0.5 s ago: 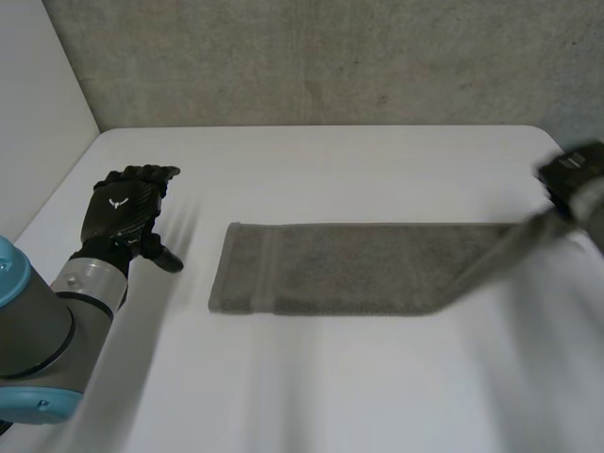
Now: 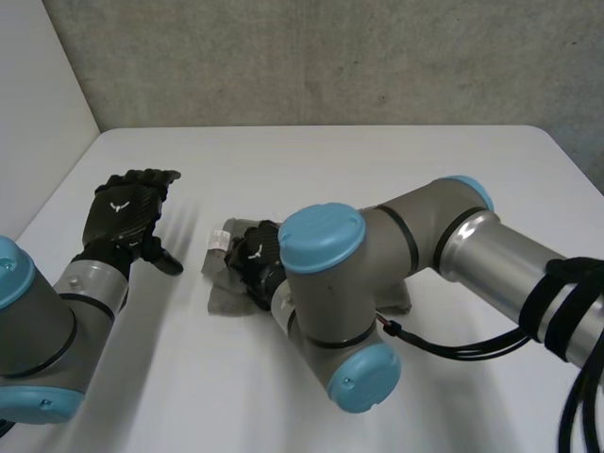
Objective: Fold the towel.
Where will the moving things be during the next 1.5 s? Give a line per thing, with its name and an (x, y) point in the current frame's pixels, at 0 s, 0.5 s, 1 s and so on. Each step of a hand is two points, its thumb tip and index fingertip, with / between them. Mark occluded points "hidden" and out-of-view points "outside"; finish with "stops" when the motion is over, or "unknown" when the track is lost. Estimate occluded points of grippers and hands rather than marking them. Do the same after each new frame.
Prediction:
grey towel: (306, 267) (309, 268) (301, 267) (281, 265)
right robot hand: (237, 275)/(228, 257) (366, 257)/(347, 226) (319, 256)/(306, 234) (216, 277)/(204, 260)

